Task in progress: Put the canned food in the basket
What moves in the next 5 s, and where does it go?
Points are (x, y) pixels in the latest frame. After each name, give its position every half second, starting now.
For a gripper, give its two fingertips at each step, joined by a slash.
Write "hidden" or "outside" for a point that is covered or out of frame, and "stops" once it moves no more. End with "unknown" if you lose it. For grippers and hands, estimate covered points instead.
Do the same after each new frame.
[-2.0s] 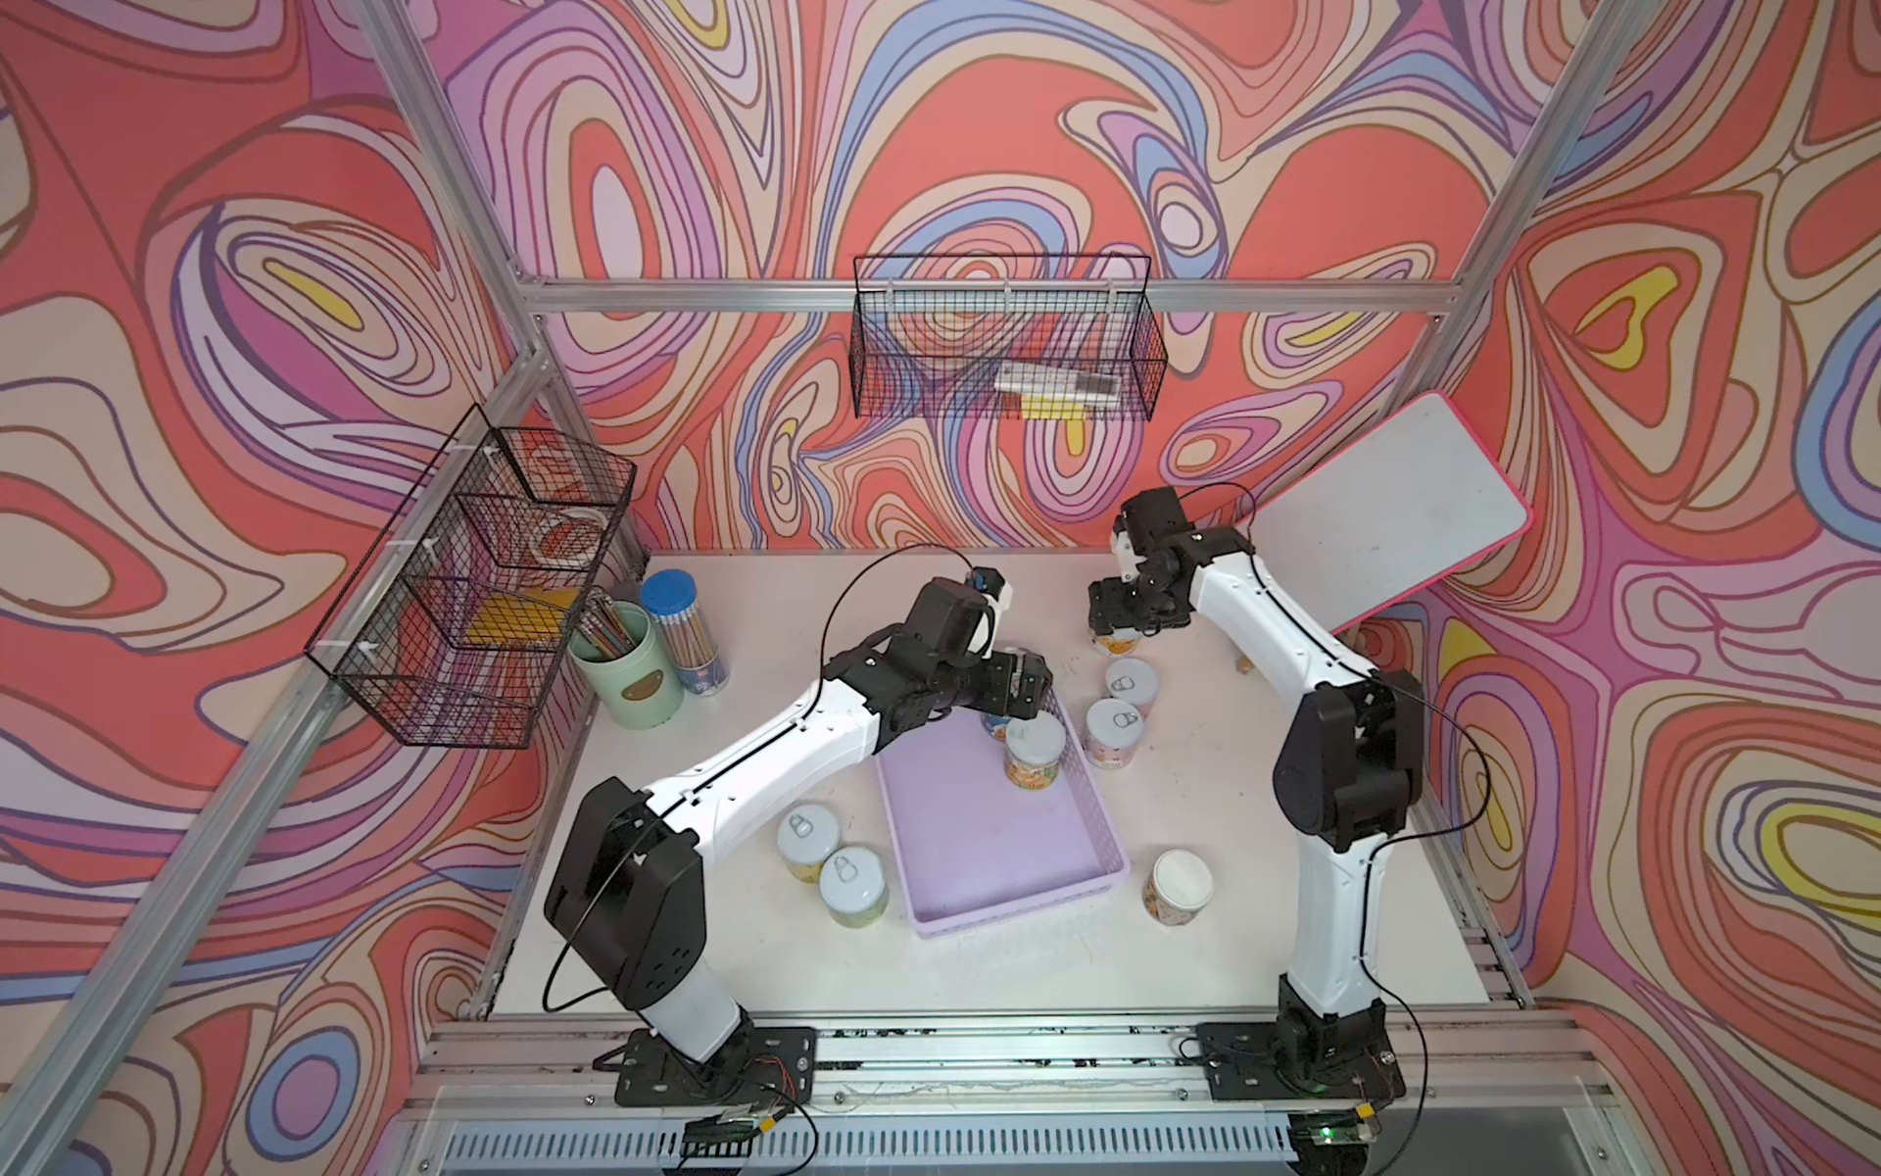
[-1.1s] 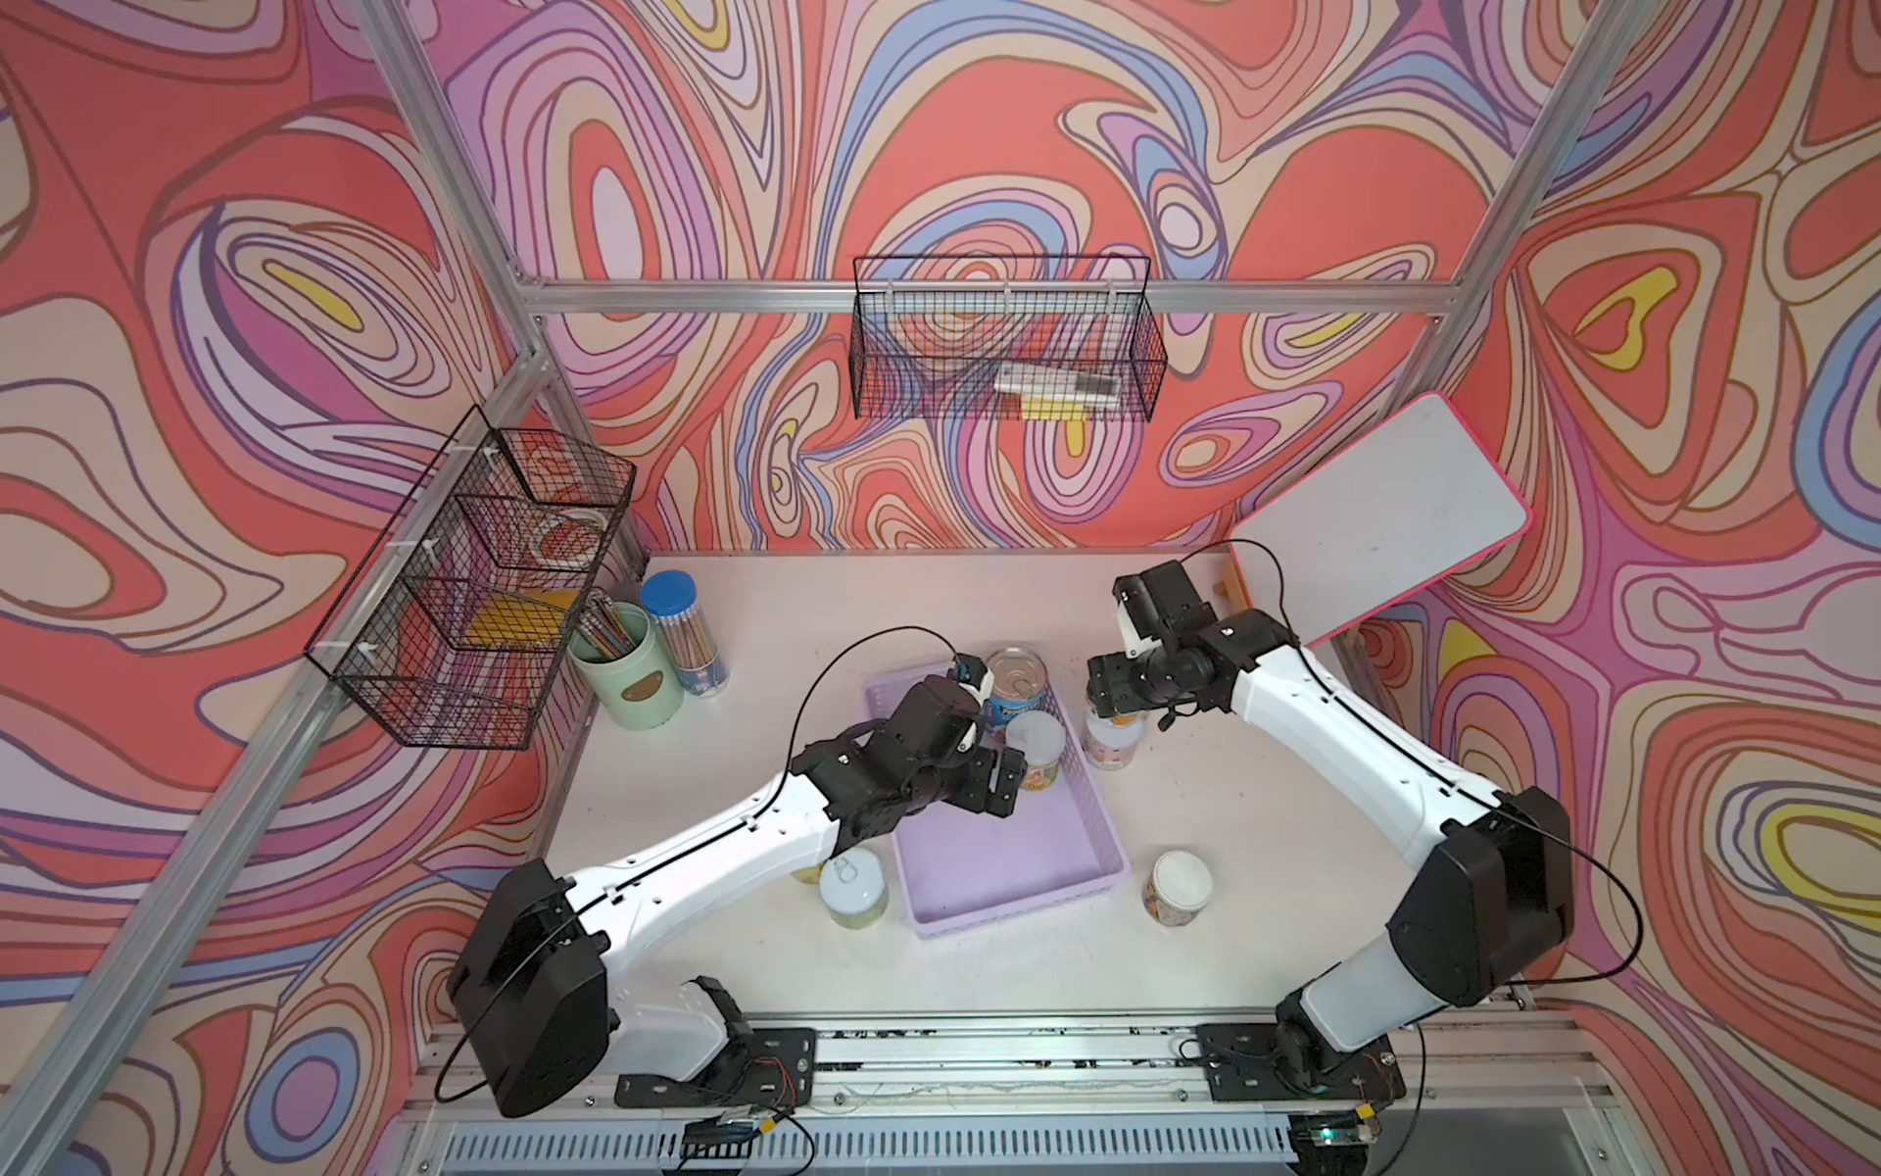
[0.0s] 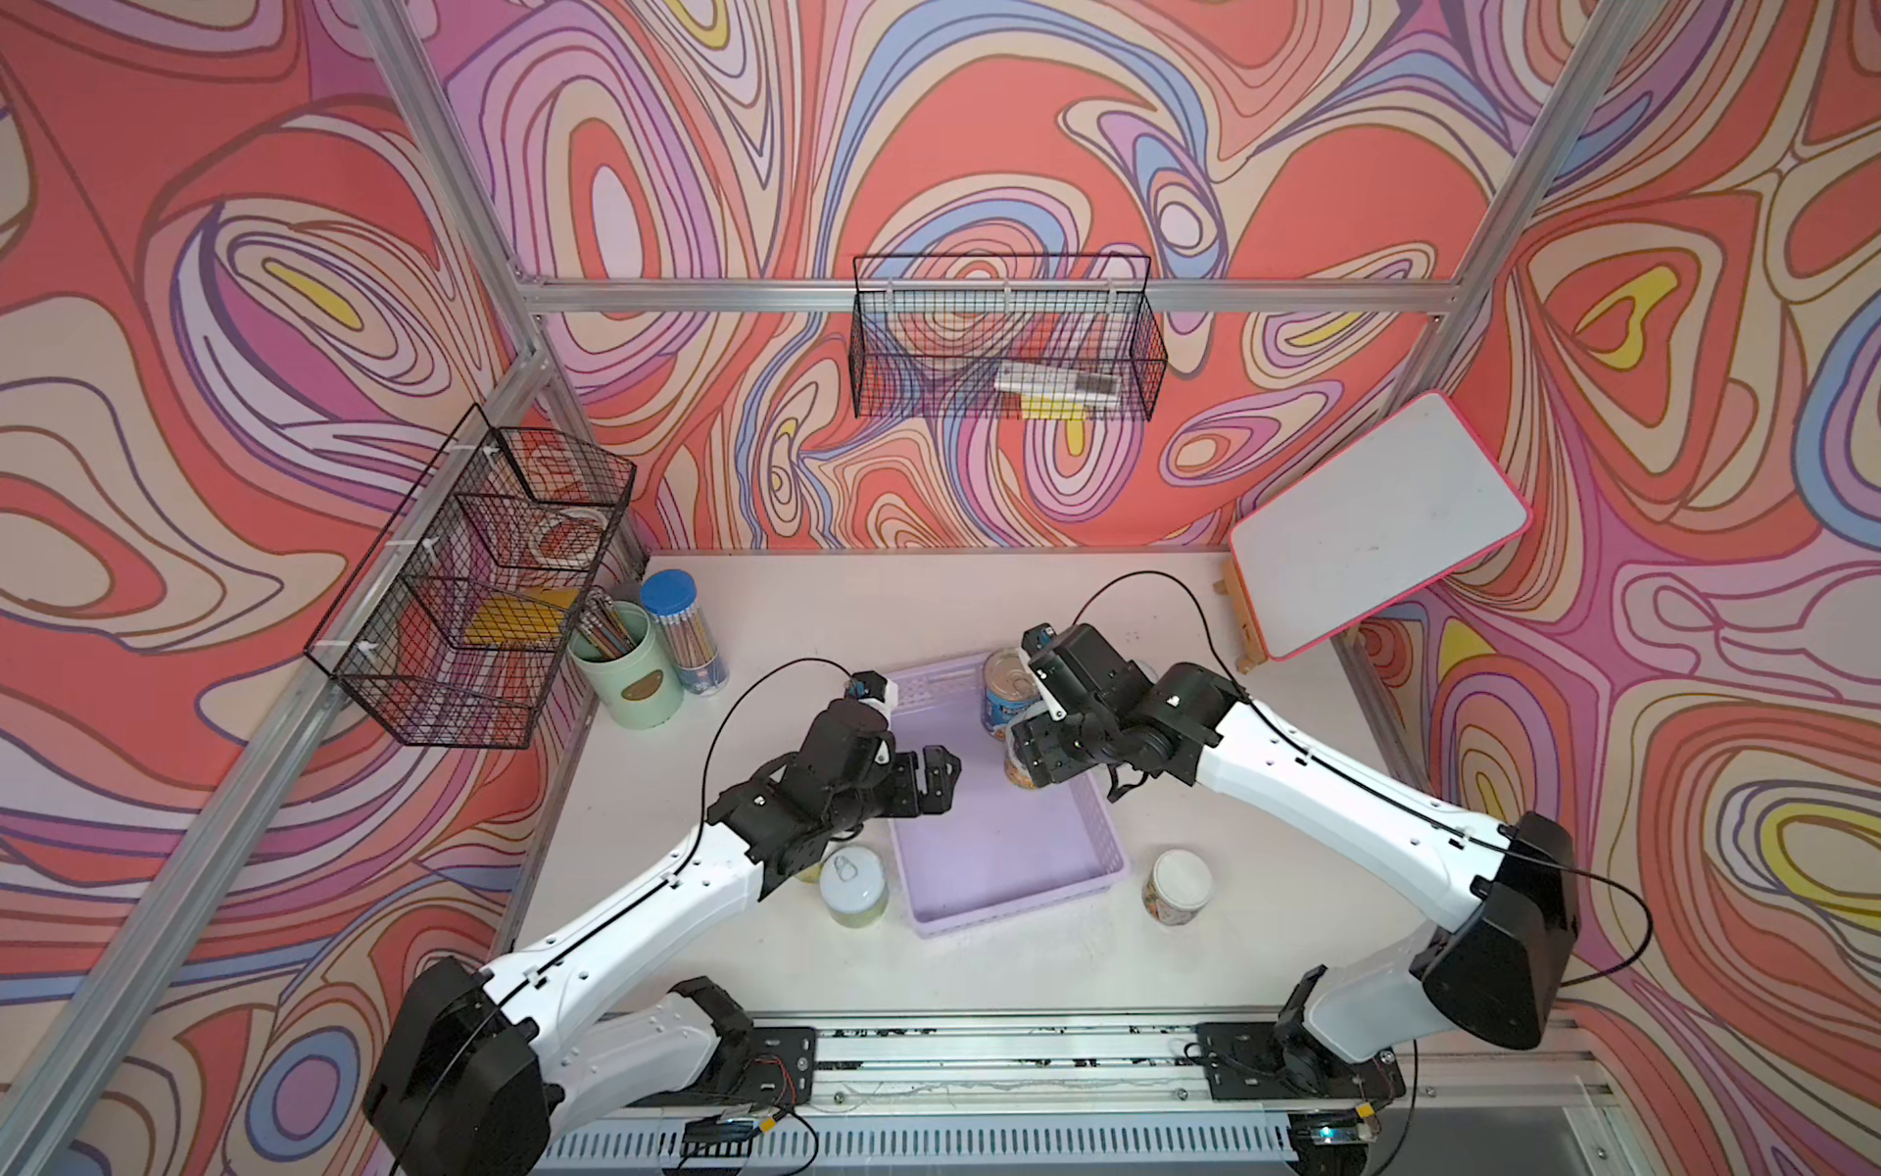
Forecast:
small orange-yellow can: (1043, 756) (996, 741) (955, 720) (946, 714) (946, 718) (947, 719) (950, 717) stops
robot's left gripper: (890, 769)/(958, 766) (847, 763)/(907, 744) (814, 766)/(865, 735) (807, 766)/(852, 731) (805, 766)/(850, 730) (806, 766)/(850, 730) (804, 775)/(849, 738) (774, 774)/(831, 739) (763, 779)/(839, 756) (743, 801)/(828, 780) (755, 825)/(837, 806)
robot's right gripper: (1021, 749)/(1078, 723) (971, 738)/(1021, 705) (931, 724)/(974, 685) (926, 718)/(966, 678) (933, 722)/(967, 679) (934, 725)/(967, 683) (932, 722)/(970, 673) (906, 715)/(953, 668) (894, 706)/(953, 668) (890, 723)/(946, 702) (895, 723)/(948, 704)

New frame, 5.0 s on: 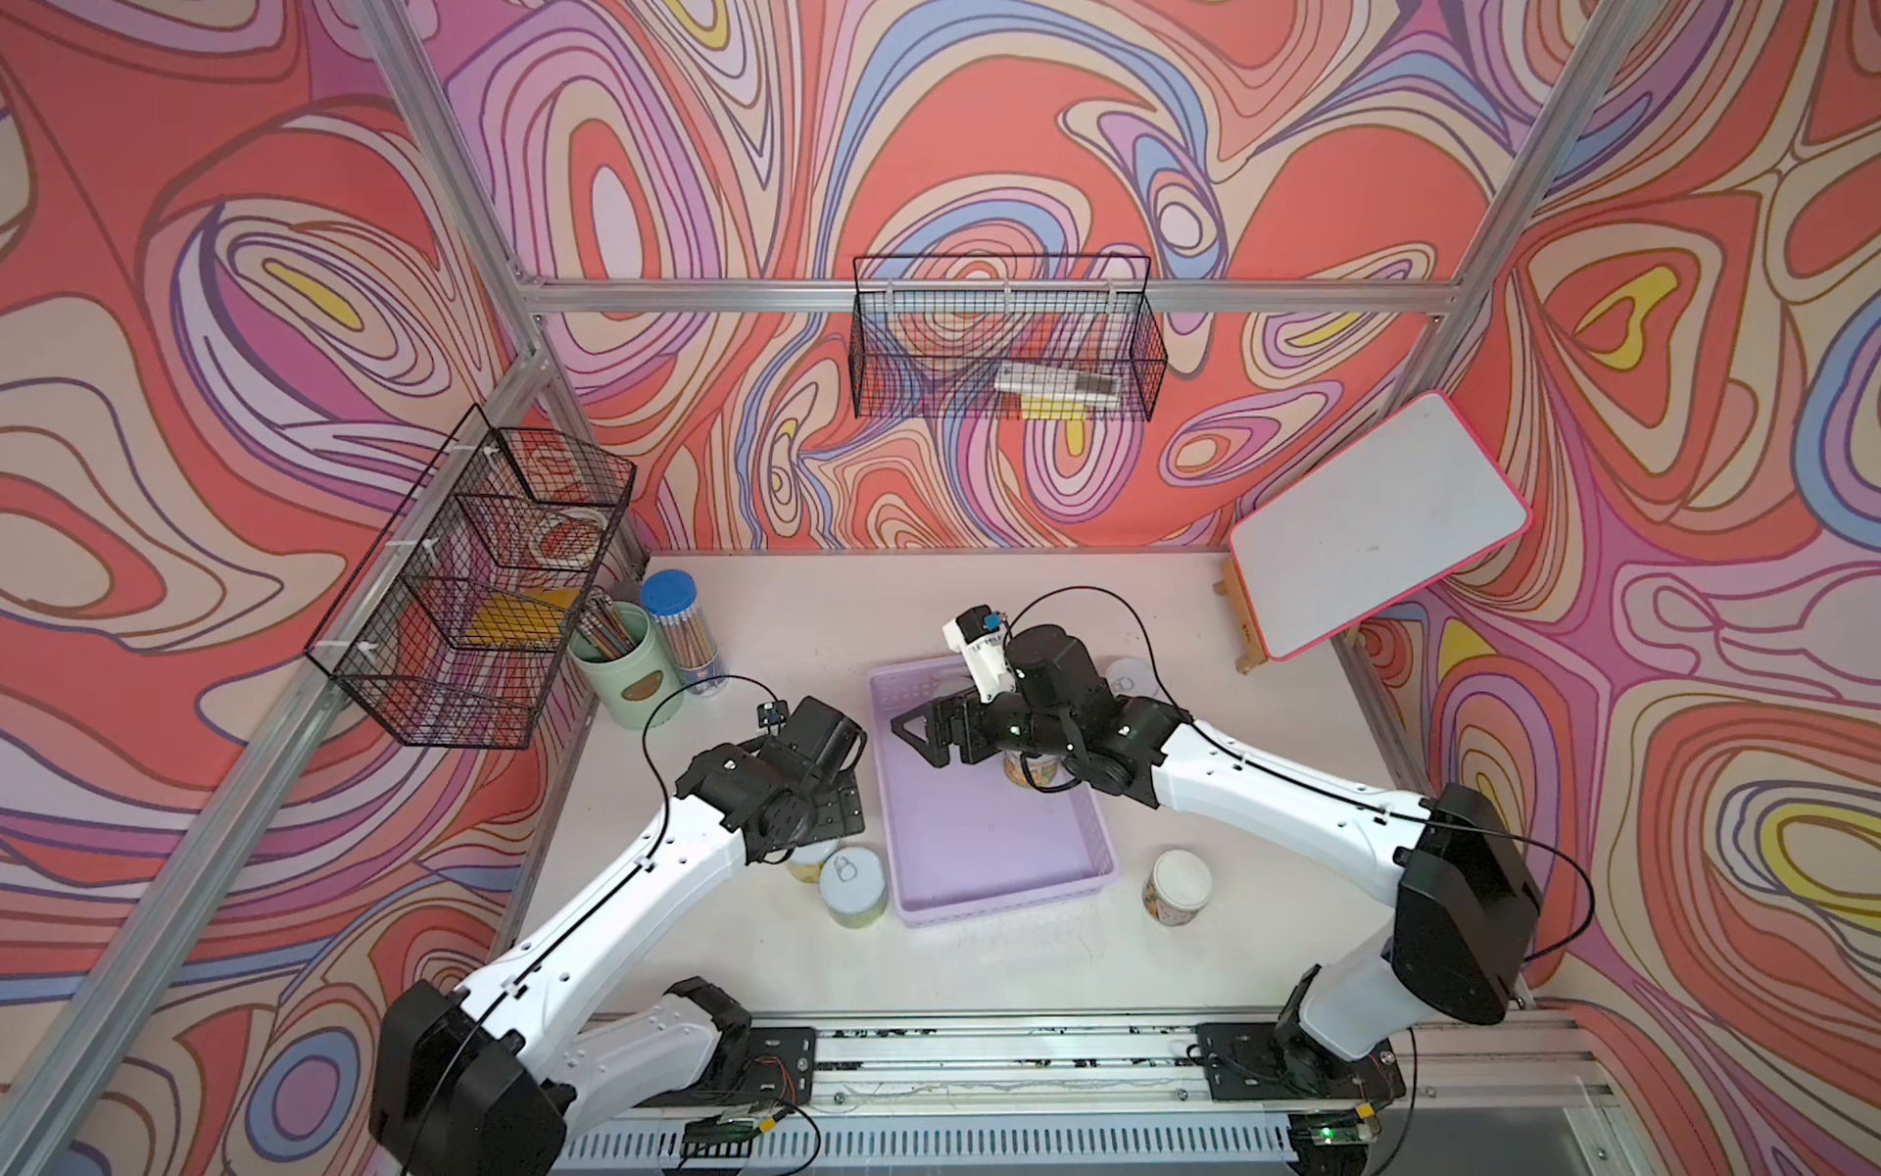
yellow can with silver lid: (808, 841) (808, 841) (808, 841) (807, 842) (803, 843) (796, 830) (802, 803) (864, 776) (933, 770) (963, 761) (971, 756)
robot's left gripper: (759, 827)/(841, 807) (766, 851)/(843, 825) (771, 848)/(841, 823) (777, 853)/(842, 831) (777, 852)/(837, 833) (760, 825)/(822, 808) (773, 801)/(839, 792) (840, 767)/(904, 775) (918, 759)/(975, 777) (948, 742)/(998, 767) (955, 737)/(1003, 763)
robot's right gripper: (896, 724)/(949, 704) (905, 729)/(958, 708) (905, 729)/(958, 708) (904, 732)/(956, 711) (906, 736)/(958, 714) (909, 736)/(961, 711) (914, 727)/(965, 701) (970, 712)/(1026, 693) (1025, 727)/(1085, 714) (1043, 728)/(1103, 718) (1044, 729)/(1106, 719)

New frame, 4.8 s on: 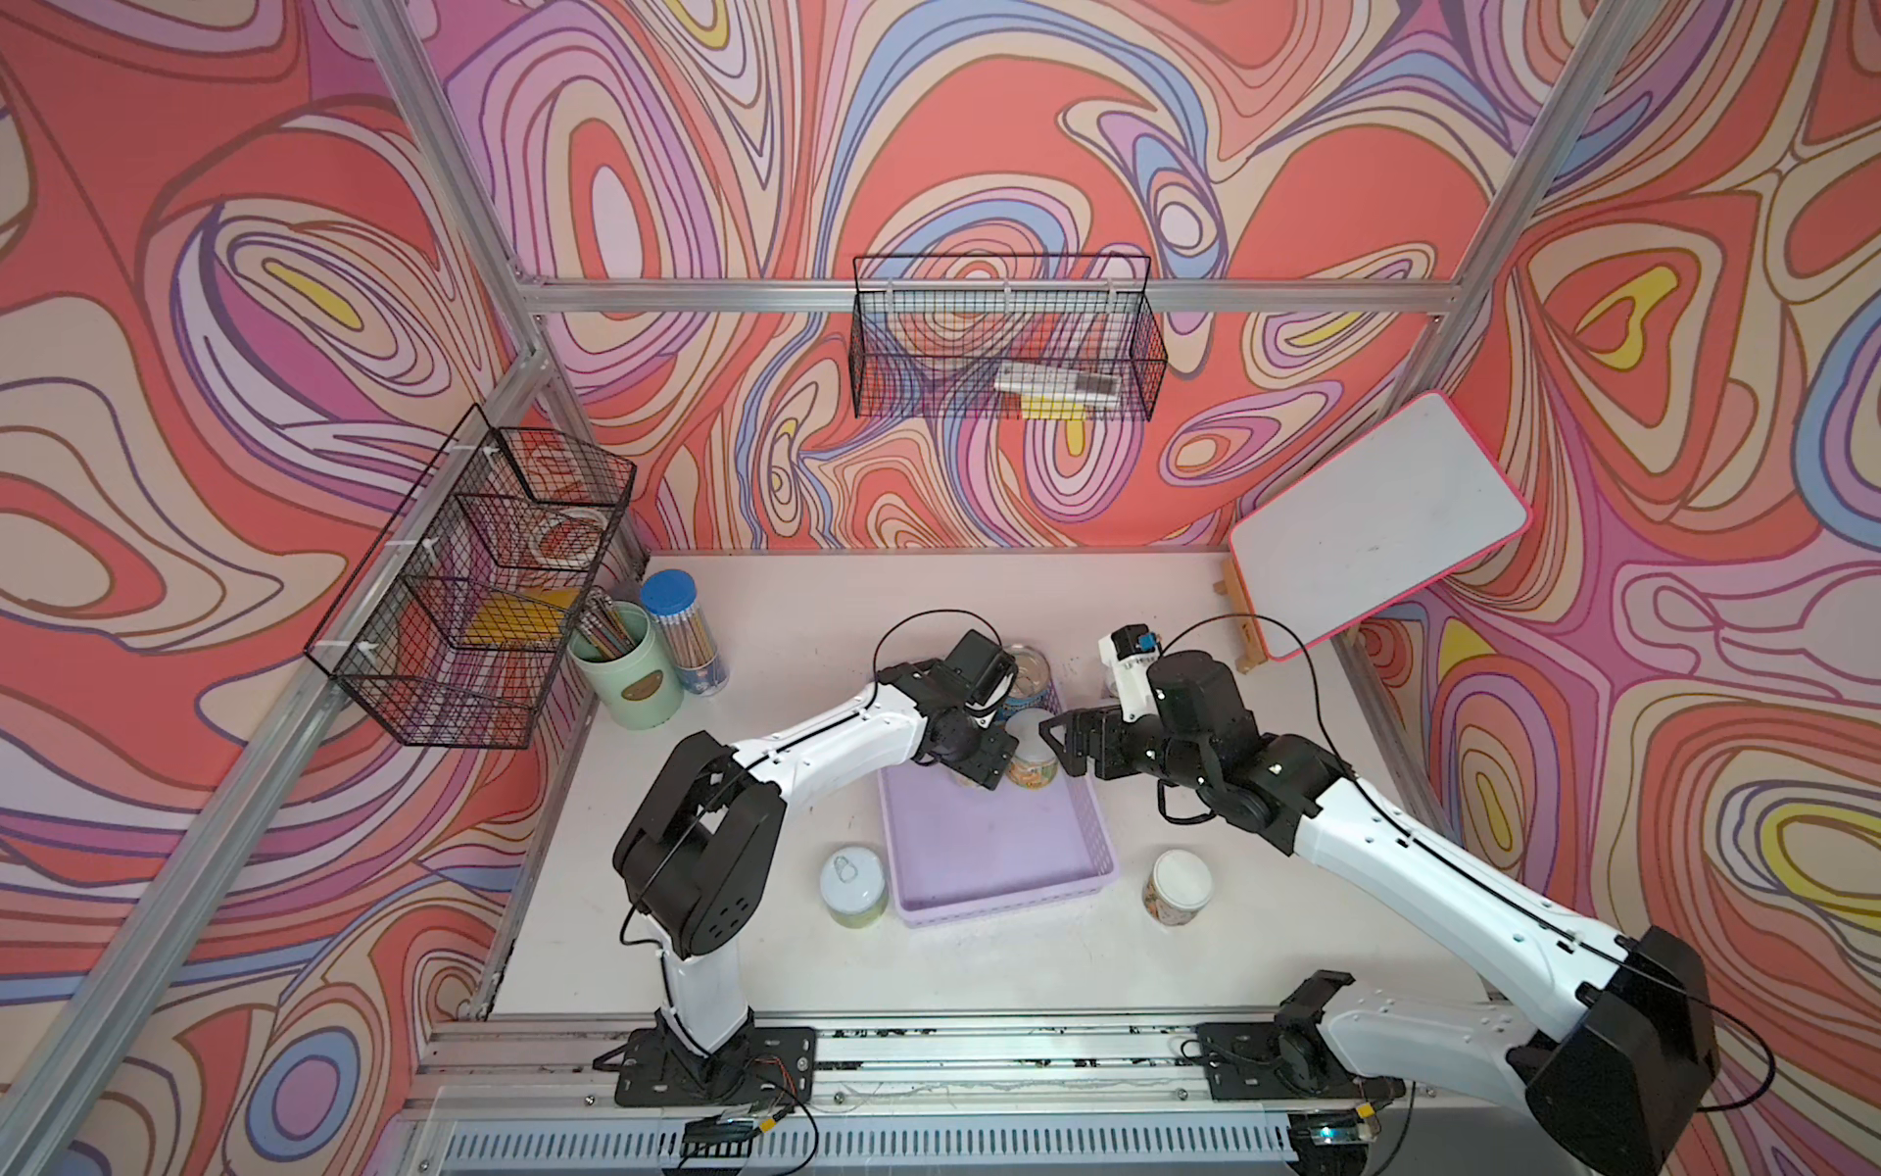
robot's left gripper: (955, 740)/(1004, 766) (956, 741)/(1004, 766) (955, 739)/(1007, 764) (954, 736)/(1009, 761) (950, 715)/(1011, 739) (938, 709)/(1008, 736) (972, 734)/(1043, 767) (1007, 733)/(1079, 766) (1029, 728)/(1101, 757) (1025, 697)/(1098, 716) (1008, 694)/(1080, 707)
robot's right gripper: (1044, 728)/(1106, 719) (1045, 729)/(1106, 720) (1045, 731)/(1106, 721) (1045, 731)/(1106, 721) (1043, 733)/(1103, 725) (1066, 726)/(1134, 725) (1114, 689)/(1185, 701) (1116, 657)/(1184, 673) (1104, 651)/(1169, 665) (1101, 661)/(1166, 670) (1101, 680)/(1165, 683)

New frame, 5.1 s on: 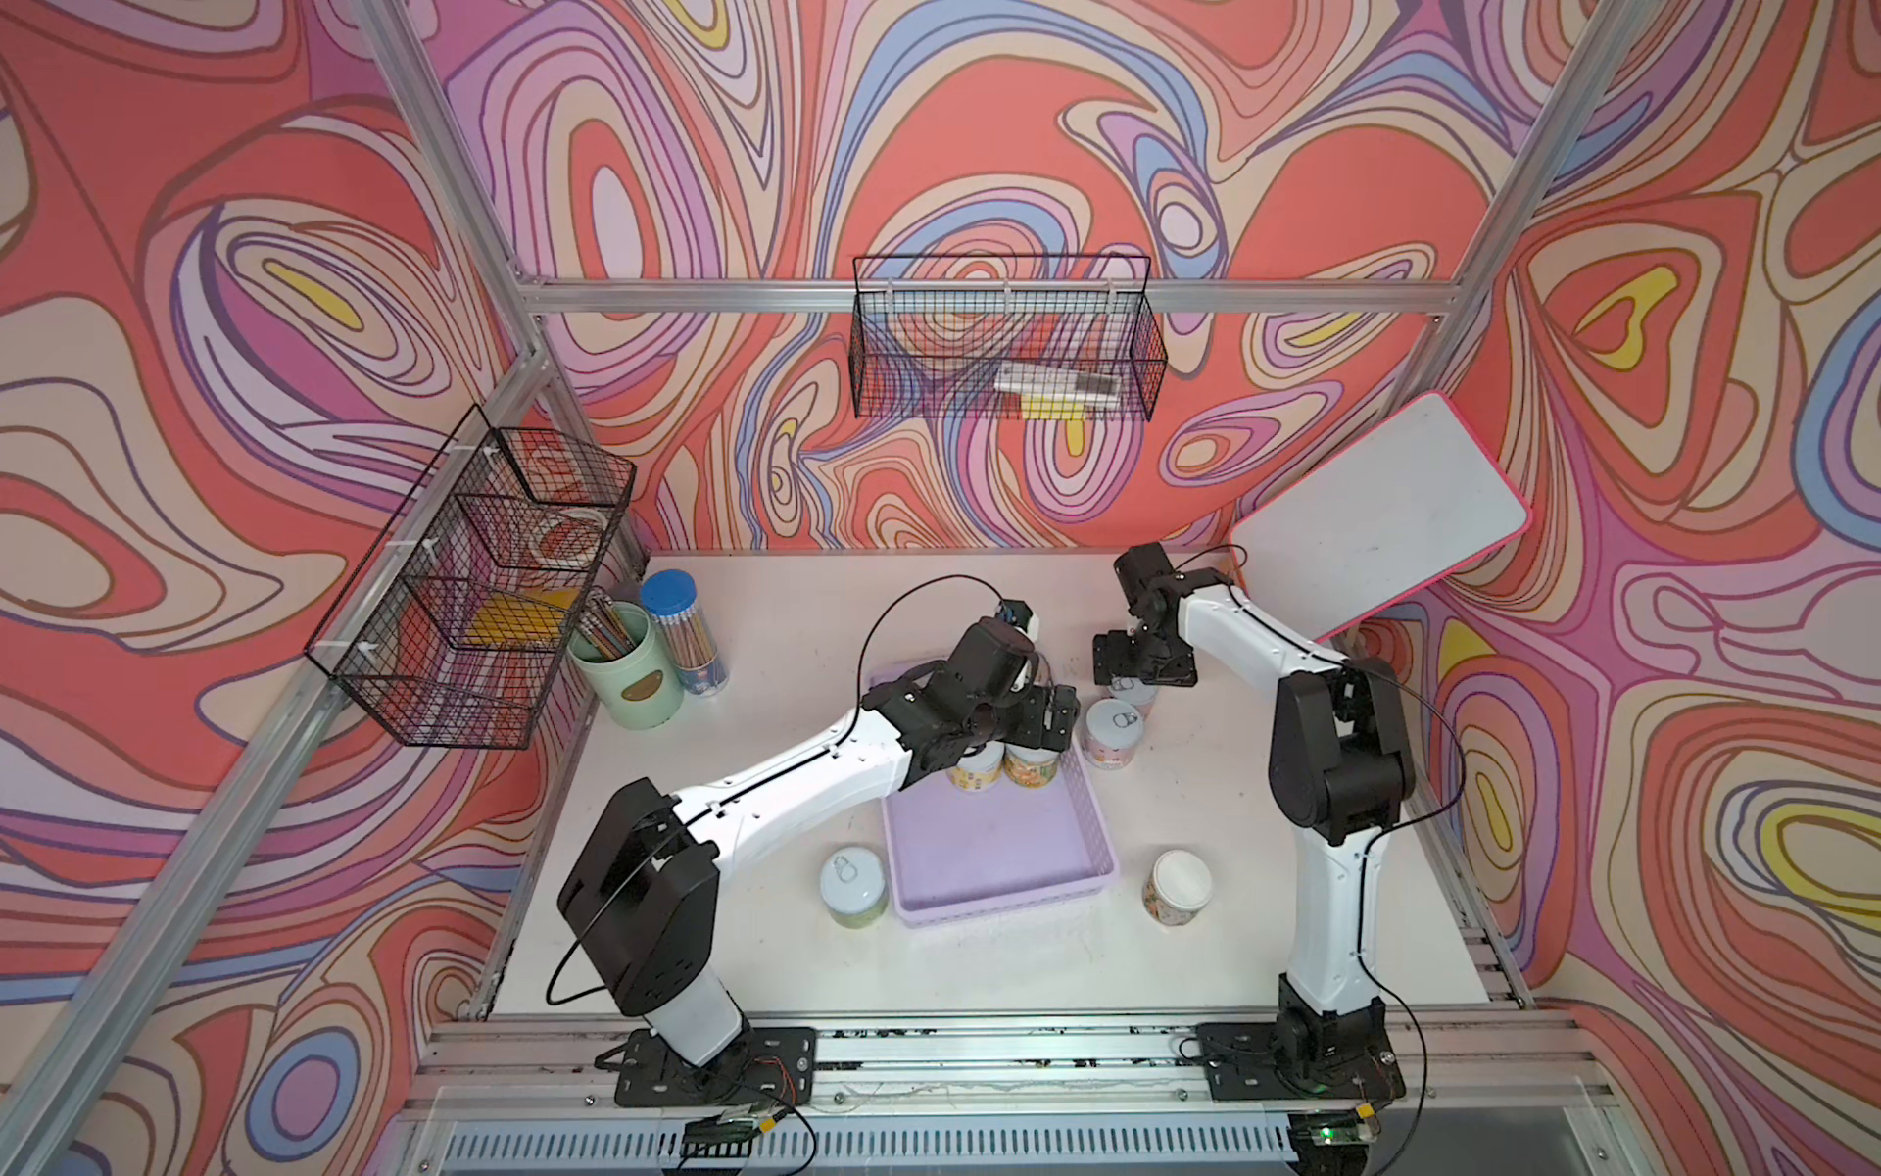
small pink can: (1132, 688) (1132, 688) (1140, 679) (1141, 668) (1113, 696) (1057, 716) (998, 726) (956, 737) (931, 746) (918, 747) (912, 731)
robot's left gripper: (1007, 696)/(1078, 709) (1002, 700)/(1074, 714) (981, 694)/(1054, 711) (969, 687)/(1042, 704) (923, 709)/(995, 716) (872, 723)/(942, 719) (818, 735)/(885, 717) (794, 752)/(854, 723) (789, 758)/(842, 723) (774, 759)/(824, 720) (771, 761)/(821, 722)
robot's right gripper: (1102, 680)/(1163, 681) (1105, 682)/(1158, 683) (1111, 672)/(1165, 673) (1123, 649)/(1181, 649) (1086, 689)/(1147, 681) (1027, 720)/(1083, 702) (967, 724)/(1005, 690) (931, 730)/(953, 686) (909, 756)/(923, 707) (903, 764)/(916, 715) (896, 747)/(910, 697)

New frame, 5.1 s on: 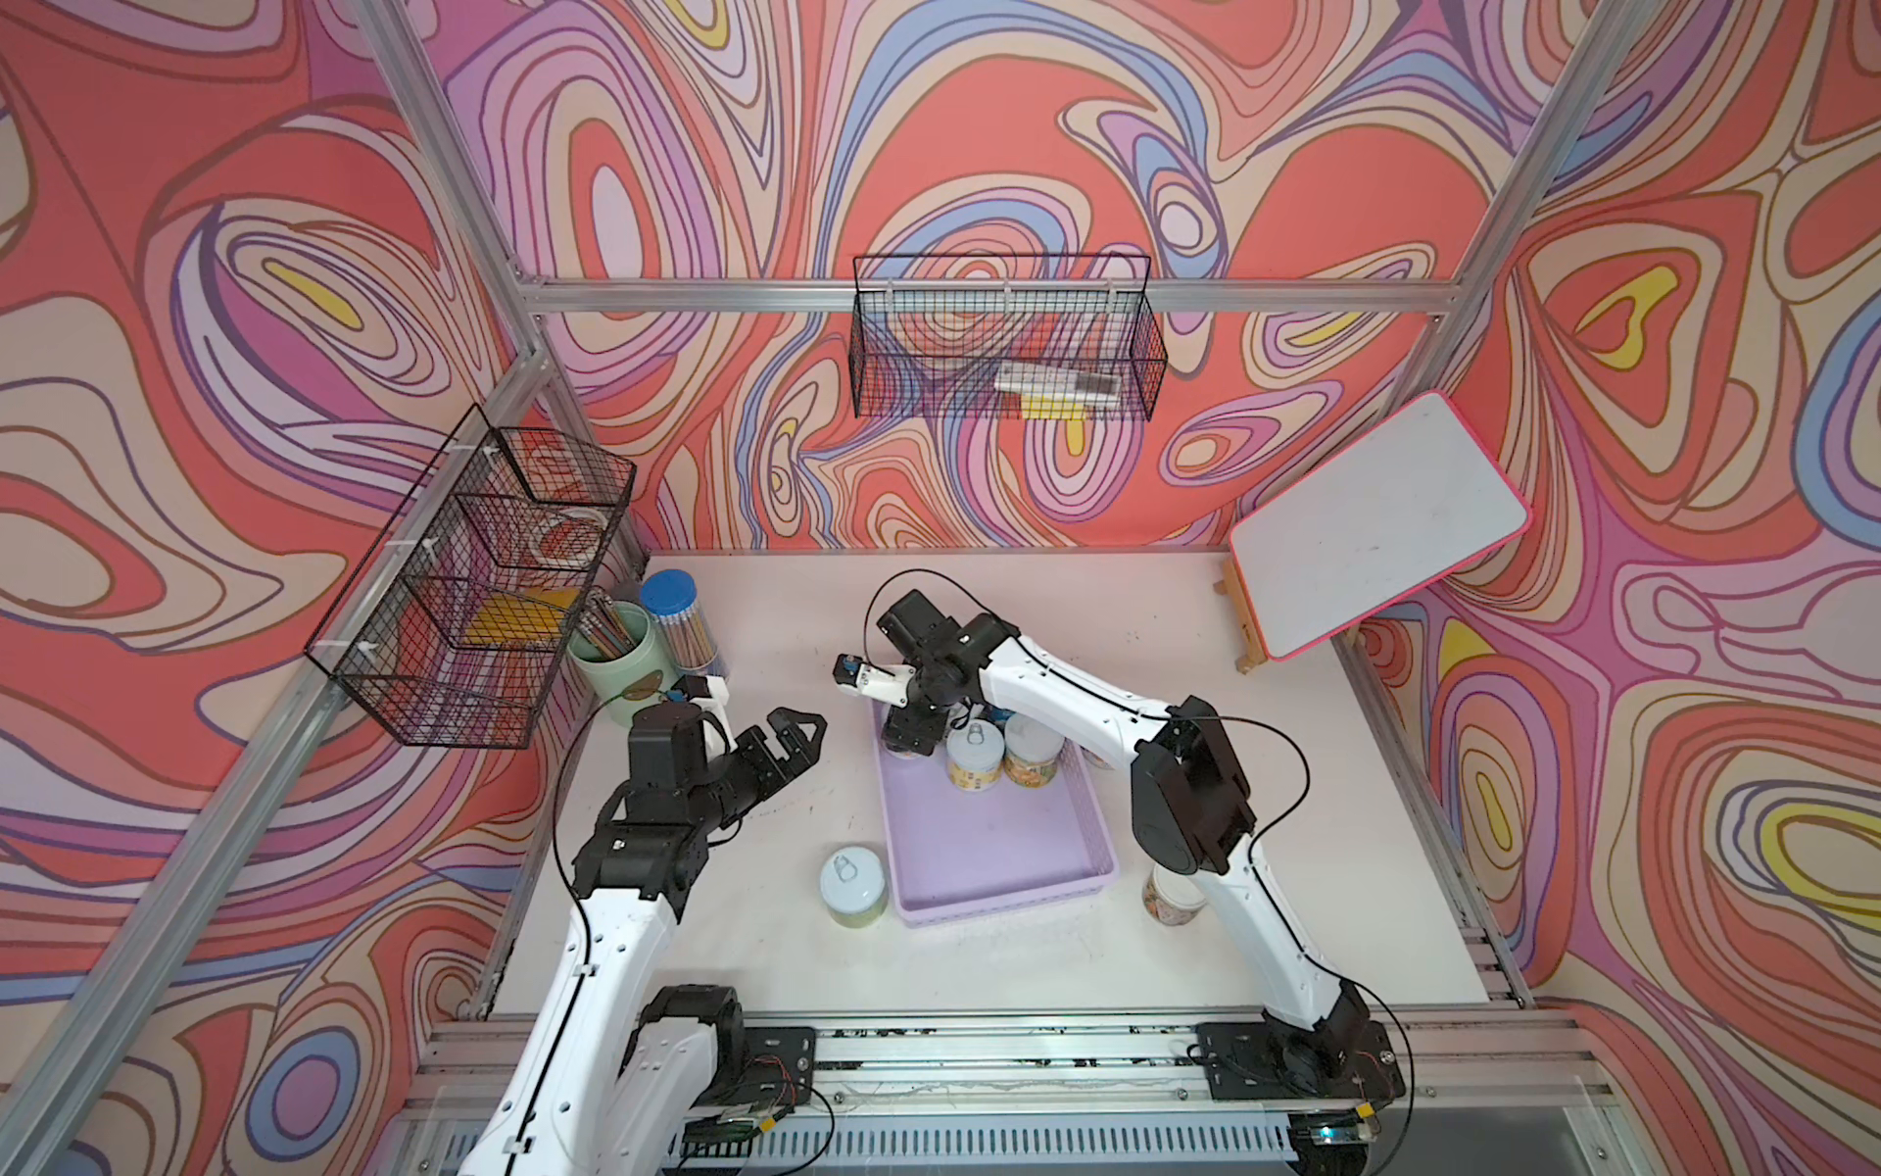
robot's left gripper: (771, 762)/(822, 722) (774, 762)/(823, 723) (773, 762)/(823, 723) (776, 767)/(825, 727) (778, 772)/(829, 734) (801, 771)/(862, 747) (826, 769)/(887, 755) (901, 775)/(958, 784) (972, 839)/(1023, 862) (1034, 843)/(1084, 871) (1050, 846)/(1101, 874)
robot's right gripper: (894, 744)/(909, 694) (889, 730)/(905, 680) (890, 721)/(906, 671) (889, 724)/(909, 659) (892, 720)/(914, 655) (902, 701)/(945, 639) (946, 707)/(1008, 664) (1050, 697)/(1122, 682) (1094, 704)/(1166, 708) (1117, 690)/(1187, 707) (1099, 695)/(1167, 710)

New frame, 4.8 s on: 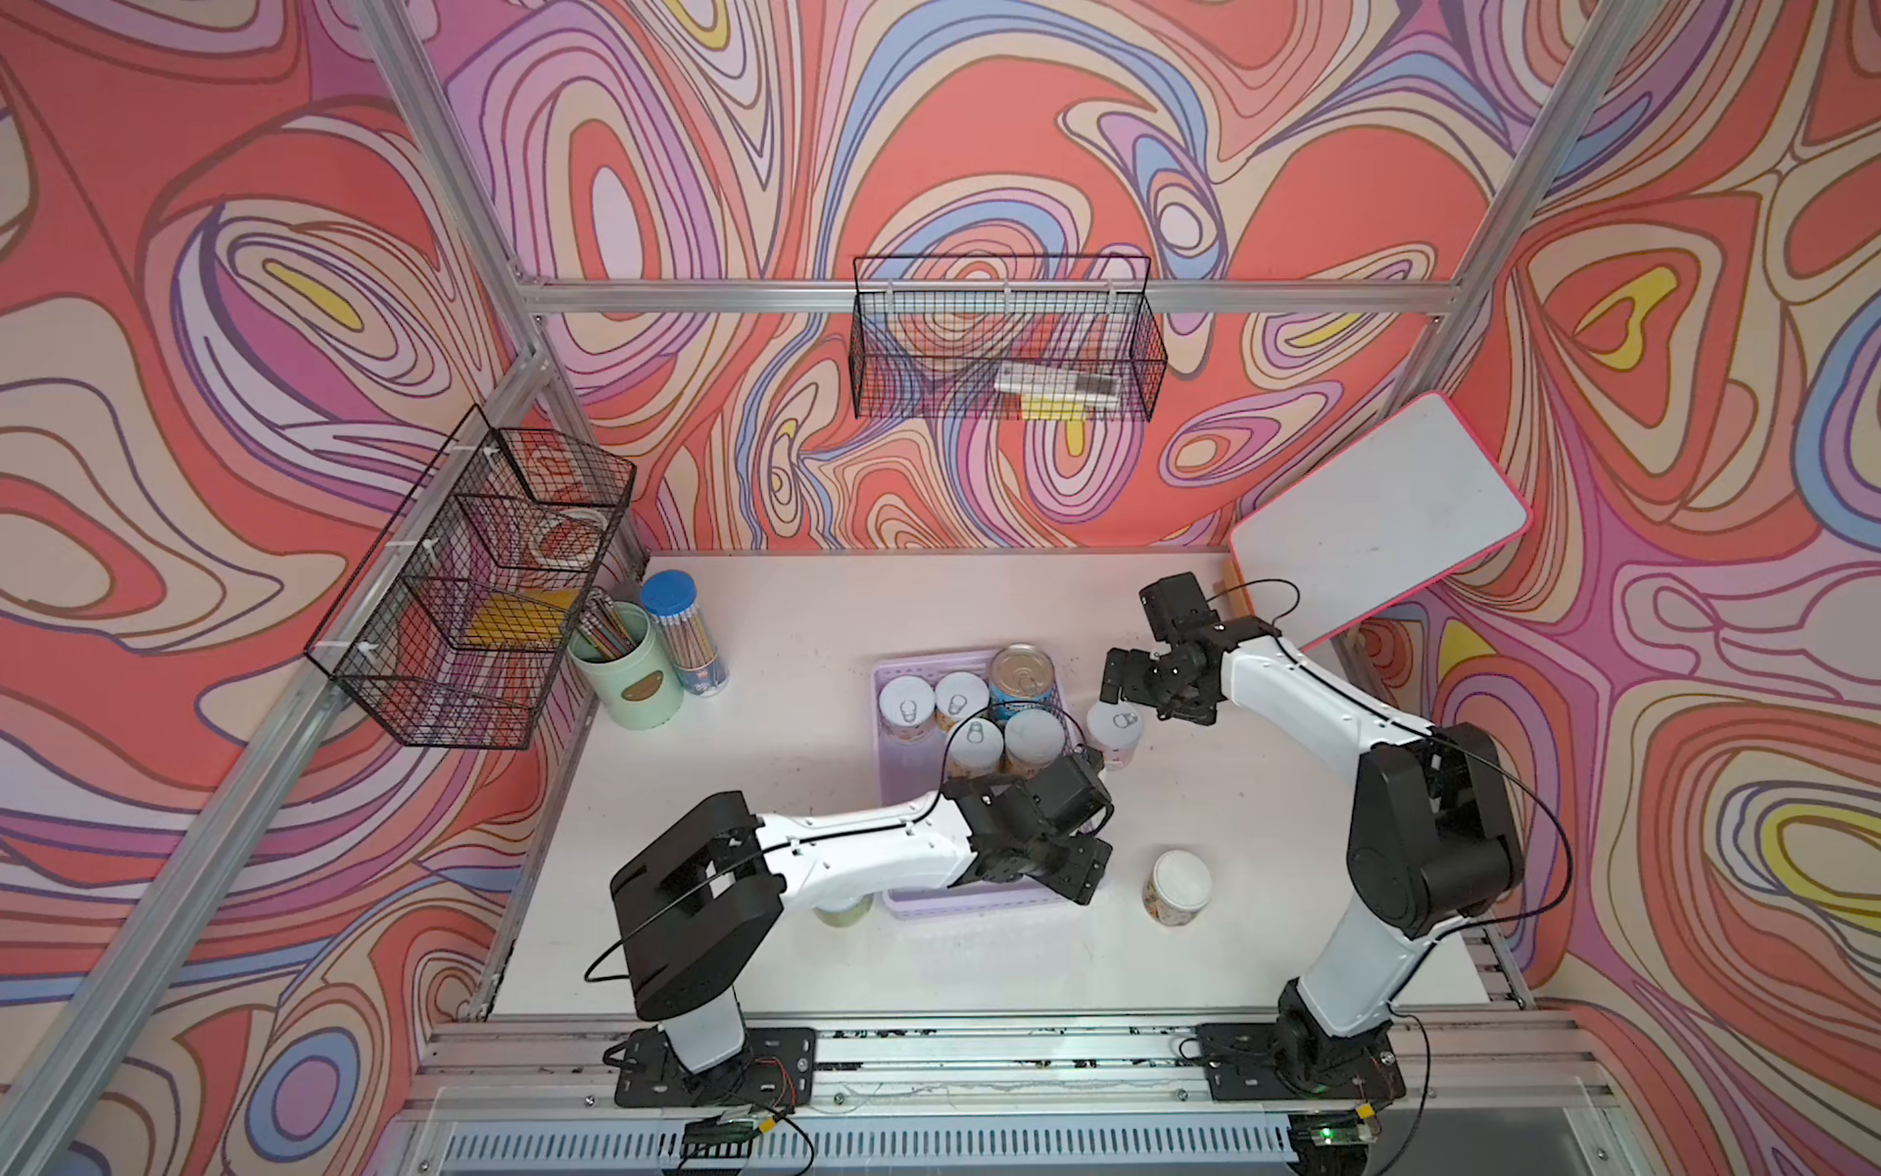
pink can with pull tab: (1111, 732) (1111, 732) (1111, 732) (1111, 732) (1119, 729) (1130, 717) (1136, 707) (1057, 722) (978, 736) (947, 752) (935, 761)
robot's left gripper: (1052, 846)/(1103, 874) (1028, 829)/(1083, 860) (973, 777)/(1031, 795) (961, 736)/(1025, 751) (954, 734)/(1024, 751) (948, 727)/(1021, 747) (920, 708)/(998, 726) (866, 706)/(943, 709) (821, 717)/(896, 708) (787, 732)/(856, 709) (774, 750)/(828, 714)
robot's right gripper: (1106, 690)/(1176, 706) (1085, 702)/(1153, 713) (1080, 722)/(1149, 724) (1086, 725)/(1146, 725) (1088, 726)/(1143, 726) (1109, 707)/(1167, 707) (1111, 693)/(1170, 690) (1020, 736)/(1071, 714) (955, 732)/(996, 699) (918, 748)/(939, 699) (915, 780)/(929, 729)

